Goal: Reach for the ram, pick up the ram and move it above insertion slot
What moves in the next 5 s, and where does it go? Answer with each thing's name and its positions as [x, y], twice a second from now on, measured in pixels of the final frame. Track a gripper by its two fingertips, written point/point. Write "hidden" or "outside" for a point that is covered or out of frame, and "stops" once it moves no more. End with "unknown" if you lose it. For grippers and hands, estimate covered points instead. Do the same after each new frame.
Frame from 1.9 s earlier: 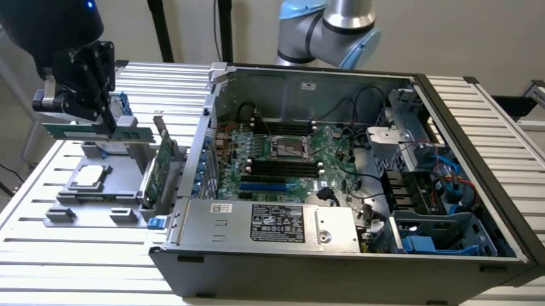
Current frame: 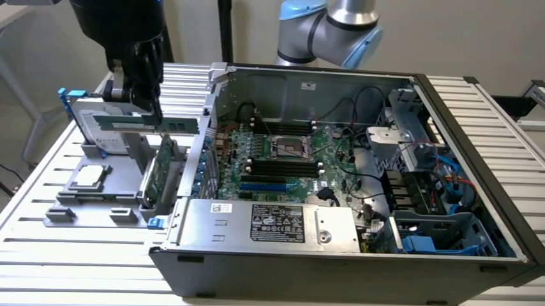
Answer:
green RAM stick: [147, 124] [159, 122] [172, 120] [184, 118] [195, 115] [206, 112] [217, 109] [227, 107] [238, 103] [249, 100] [258, 97]
gripper: [172, 119]/[171, 120] [184, 117]/[184, 118] [196, 115]/[196, 116] [208, 113]/[208, 114] [219, 110]/[219, 112] [230, 108]/[230, 109] [240, 105]/[240, 106] [249, 102]/[249, 103] [259, 99]/[259, 100] [269, 96]/[269, 97] [278, 92]/[278, 93]

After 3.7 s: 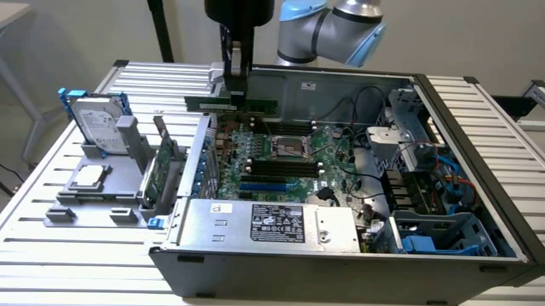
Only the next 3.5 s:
green RAM stick: [232, 105] [242, 102] [252, 99] [262, 95] [271, 92] [279, 89] [284, 88] [285, 88]
gripper: [253, 101]/[253, 102] [263, 98]/[263, 99] [273, 94]/[273, 95] [282, 91]/[282, 92] [290, 88]/[290, 89] [298, 85]/[298, 86] [302, 84]/[302, 85] [302, 83]/[302, 84]

